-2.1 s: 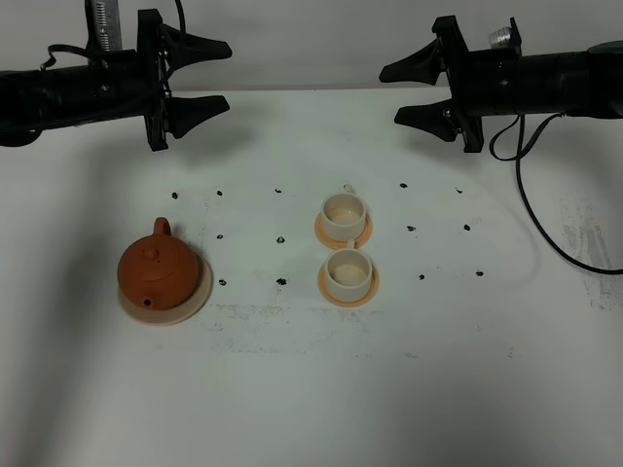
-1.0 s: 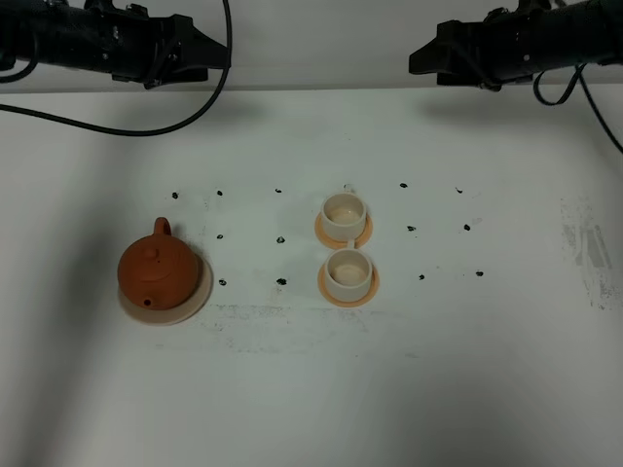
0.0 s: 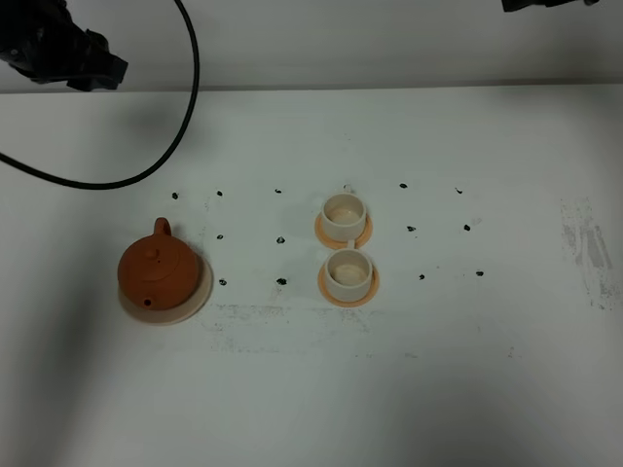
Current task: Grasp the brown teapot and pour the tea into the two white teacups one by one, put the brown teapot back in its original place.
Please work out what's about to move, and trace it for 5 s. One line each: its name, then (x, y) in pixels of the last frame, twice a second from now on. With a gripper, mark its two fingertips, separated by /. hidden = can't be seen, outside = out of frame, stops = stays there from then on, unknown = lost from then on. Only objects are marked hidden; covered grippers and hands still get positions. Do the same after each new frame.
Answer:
left gripper: (124, 76)/(92, 86) (82, 66)/(45, 77) (50, 59)/(16, 72) (25, 54)/(1, 68) (27, 58)/(0, 71) (29, 63)/(0, 75) (33, 67)/(0, 78) (35, 68)/(0, 80) (37, 71)/(1, 82) (65, 92)/(29, 104) (126, 134)/(91, 146)
right gripper: (504, 7)/(505, 0) (560, 16)/(568, 22) outside outside outside outside outside outside outside outside outside

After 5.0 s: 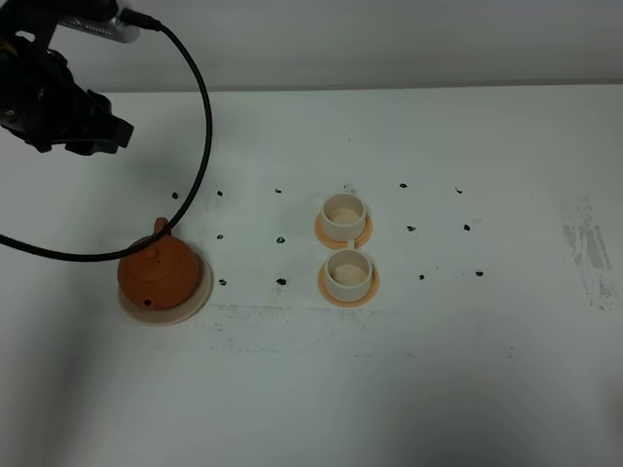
brown teapot: (158, 270) (158, 270) (158, 270) (158, 270) (158, 270) (158, 270) (158, 269) (157, 269) (151, 270) (146, 271) (142, 272)
left gripper: (130, 137)/(96, 150) (183, 179)/(150, 192) (197, 190)/(167, 205) (202, 193)/(176, 211) (205, 198)/(181, 216) (201, 206)/(176, 221) (197, 213)/(171, 225) (190, 219)/(162, 227) (175, 225)/(148, 232) (160, 231)/(134, 238) (152, 237)/(128, 242)

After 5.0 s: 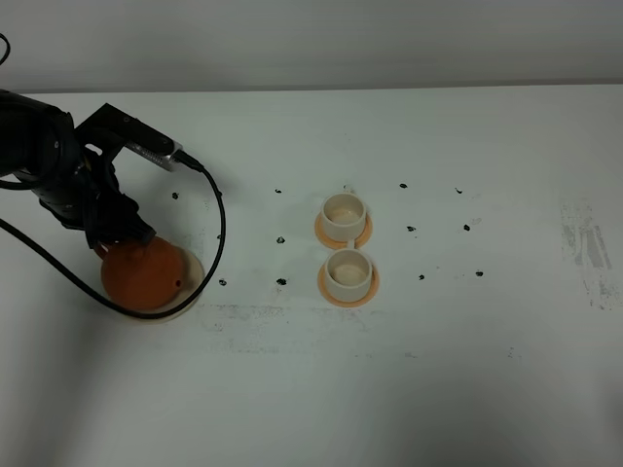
brown teapot: (142, 272) (135, 275) (131, 278) stops
round beige saucer: (156, 284) (152, 286) (147, 287) stops
left gripper: (152, 237)/(128, 242) (137, 248)/(119, 250) (126, 256)/(109, 257) (110, 253)/(95, 259) (86, 239)/(74, 254) (64, 225)/(53, 250) (69, 243)/(46, 276) (73, 260)/(38, 303) (66, 275)/(25, 307) (61, 282)/(23, 304) (74, 286)/(49, 298)

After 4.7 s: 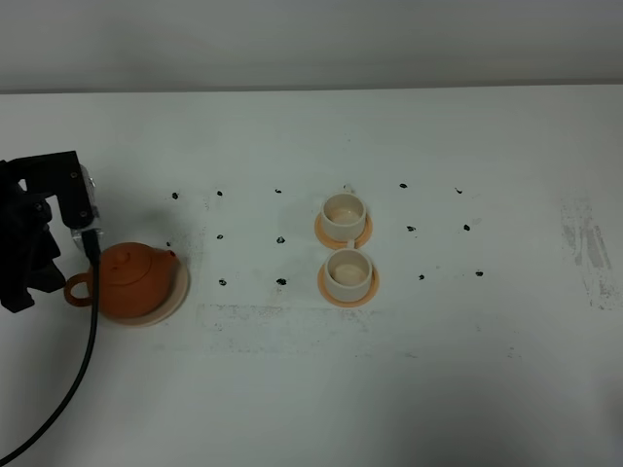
brown teapot: (128, 280) (128, 280) (128, 280) (129, 280) (129, 281) (128, 268) (154, 240) (224, 223) (278, 213) (283, 224) (291, 227)
left gripper: (61, 284)/(25, 306) (81, 287)/(61, 295) (84, 290)/(65, 296) (85, 290)/(70, 296) (85, 288)/(73, 294) (84, 275)/(74, 282) (111, 247)/(101, 253) (181, 223)/(173, 230) (236, 204)/(229, 211) (245, 207)/(238, 214) (255, 209)/(249, 216)

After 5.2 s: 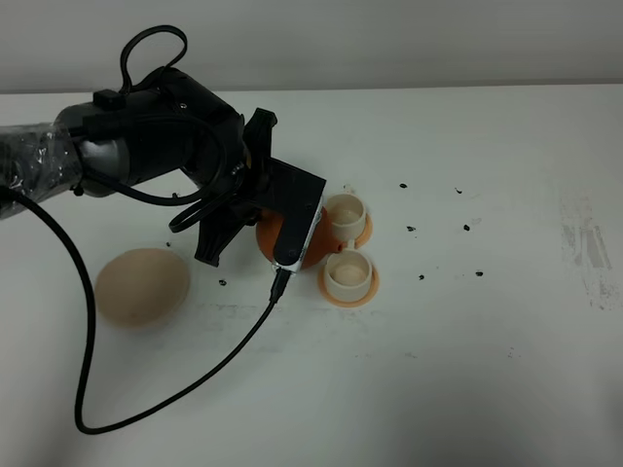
brown teapot: (293, 229) (298, 223) (300, 219) (302, 217) (305, 215) stops
left gripper: (259, 209)/(252, 216) (265, 203)/(258, 209) (269, 197)/(262, 203) (273, 193)/(266, 199) (276, 189)/(270, 196) (275, 185)/(268, 192) (276, 183)/(269, 189) (281, 179)/(274, 186) (286, 178)/(279, 185) stops

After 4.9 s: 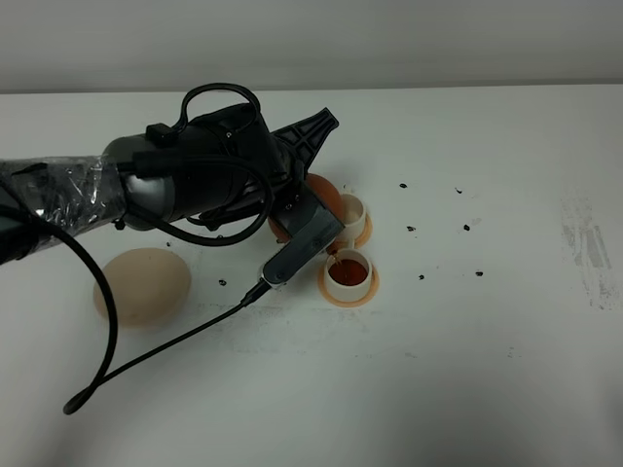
brown teapot: (305, 211) (307, 207) (309, 203) (309, 203) (308, 206) (302, 217) (291, 251) (289, 330) (291, 344) (274, 244) (291, 169)
left gripper: (286, 178)/(279, 185) (289, 174)/(283, 181) (292, 170)/(285, 177) (292, 170)/(285, 177) (290, 174)/(283, 180) (273, 191)/(266, 198) (249, 230)/(242, 238) (245, 322)/(238, 330) (251, 346)/(244, 354) (234, 248)/(227, 256) (257, 169)/(250, 176)

